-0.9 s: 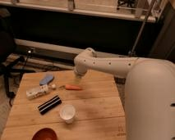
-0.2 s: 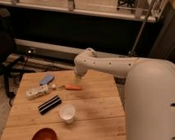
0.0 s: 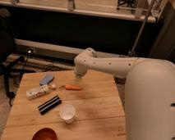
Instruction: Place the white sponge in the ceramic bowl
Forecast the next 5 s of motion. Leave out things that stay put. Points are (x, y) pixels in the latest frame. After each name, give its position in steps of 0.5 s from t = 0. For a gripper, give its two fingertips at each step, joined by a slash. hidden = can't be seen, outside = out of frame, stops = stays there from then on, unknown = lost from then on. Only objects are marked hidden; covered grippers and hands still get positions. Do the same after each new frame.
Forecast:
robot's right gripper: (74, 84)/(76, 68) (74, 84)/(76, 68) (74, 84)/(76, 68) (72, 82)/(72, 67) (66, 80)/(61, 66) (61, 77)/(52, 66) (57, 78)/(47, 68) (54, 81)/(41, 73) (50, 82)/(43, 78) (47, 81)/(46, 80) (48, 75)/(47, 75)

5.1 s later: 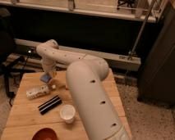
pale blue sponge: (48, 77) (48, 85) (48, 87) (40, 93) (34, 101) (32, 113) (31, 124) (35, 130) (39, 135) (41, 135) (40, 134)
robot's right gripper: (48, 75)/(47, 74) (50, 83)/(49, 82) (50, 86)/(49, 85) (42, 90)/(41, 89) (36, 98)/(35, 97) (31, 108)/(30, 108) (32, 120)/(31, 120) (37, 125)/(36, 124) (45, 134)/(37, 129) (52, 136)/(34, 123) (51, 137)/(31, 125)

